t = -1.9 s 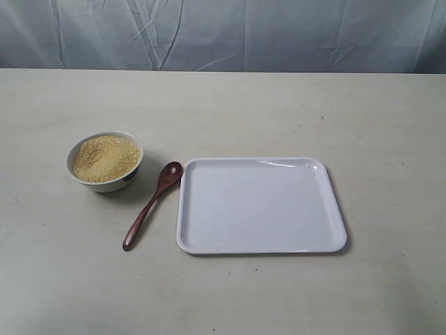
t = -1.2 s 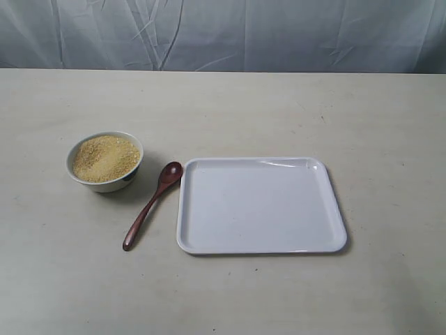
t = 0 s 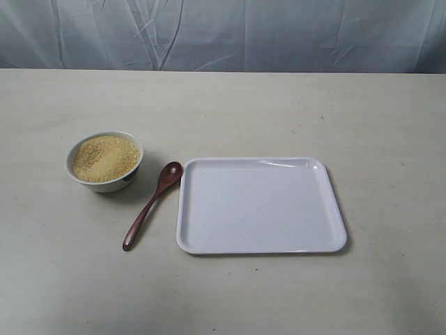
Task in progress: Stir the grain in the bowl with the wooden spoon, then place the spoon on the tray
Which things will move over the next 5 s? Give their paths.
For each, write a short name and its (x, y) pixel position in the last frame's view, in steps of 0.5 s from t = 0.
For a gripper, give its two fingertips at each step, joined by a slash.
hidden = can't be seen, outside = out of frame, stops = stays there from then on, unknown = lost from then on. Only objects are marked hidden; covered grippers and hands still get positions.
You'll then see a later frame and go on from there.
wooden spoon: (154, 200) (154, 200) (154, 200) (154, 200) (154, 198) (153, 193) (87, 143) (85, 150) (91, 159) stops
white rectangular tray: (260, 206) (260, 206) (260, 206) (260, 206) (264, 206) (273, 207) stops
robot's left gripper: outside (35, 179)/(35, 179) (136, 206)/(137, 207) (134, 208)/(155, 219) (138, 217)/(156, 226) (136, 210)/(145, 215) (59, 139)/(67, 148) (65, 165)/(71, 174) (58, 159)/(72, 179) (41, 104)/(67, 120) (47, 97)/(75, 85)

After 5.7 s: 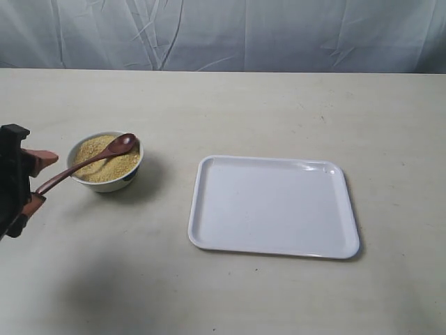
robot's left gripper: (42, 194)/(54, 153) (40, 206)/(51, 167) (48, 204)/(56, 166) (31, 183)/(39, 145) (44, 196)/(51, 158) (50, 195)/(50, 157) (40, 184)/(37, 154) (33, 171)/(33, 170) (45, 167)/(45, 167) (26, 174)/(22, 150) (30, 170)/(25, 134)

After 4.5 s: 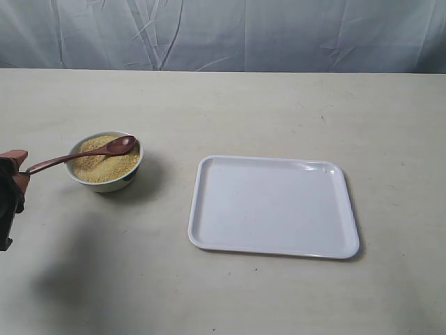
wooden spoon: (89, 154) (89, 154) (89, 154) (89, 154) (89, 153) (89, 149) (82, 130) (67, 95) (79, 109) (91, 122) (94, 125)
robot's left gripper: (26, 174)/(22, 150) (30, 170)/(25, 134) (51, 183)/(52, 142) (45, 184)/(42, 133) (53, 176)/(49, 128) (53, 158)/(52, 141) (38, 113)/(37, 107) (53, 58)/(58, 55) (68, 66)/(74, 64) (87, 90)/(92, 89) (77, 67)/(83, 66)

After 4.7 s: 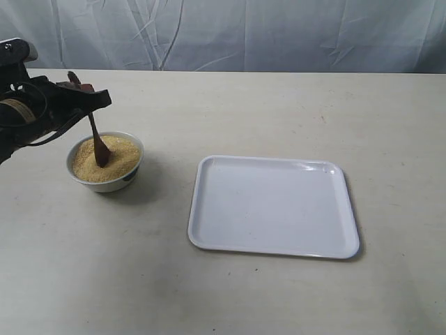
wooden spoon: (93, 126) (94, 124) (96, 123) (92, 96) (101, 103) (106, 110) (104, 121) (90, 119) (82, 110) (86, 123) (86, 100)
bowl of yellow grain: (105, 161) (105, 161) (105, 161) (105, 161) (105, 161) (105, 161) (102, 160) (96, 157) stops
robot's left gripper: (87, 91)/(92, 90) (72, 65)/(78, 64) (90, 89)/(95, 88) (86, 56)/(91, 55) (108, 89)/(113, 89) (100, 58)/(106, 58) (109, 98)/(114, 97) (85, 81)/(91, 81) (71, 72)/(77, 72) (82, 82)/(87, 81) (78, 60)/(83, 59)

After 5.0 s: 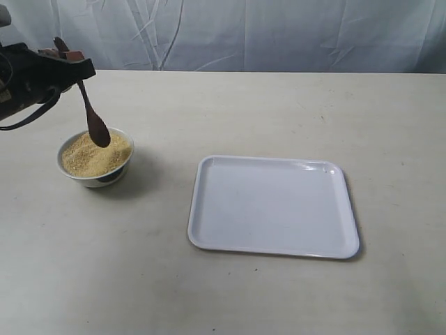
wooden spoon: (86, 100) (87, 128) (68, 105) (73, 106) (82, 107) (107, 102) (132, 97) (199, 125) (275, 188) (271, 202) (266, 204)
robot's left gripper: (78, 60)/(83, 59) (81, 91)/(87, 90) (60, 63)/(66, 62) (83, 87)/(88, 86) (79, 79)/(84, 79) (85, 84)/(90, 83) (74, 62)/(79, 63) (204, 95)/(208, 93) (277, 150)/(281, 148) (262, 171)/(278, 164) (243, 179)/(273, 169)

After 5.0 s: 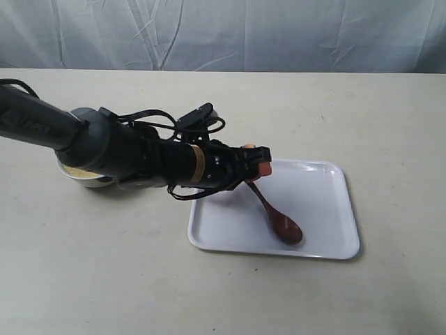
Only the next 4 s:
robot's left gripper: (243, 179)/(273, 169) (228, 163)/(261, 163) (195, 83)/(196, 84) (37, 122)/(37, 122) outside outside outside outside outside

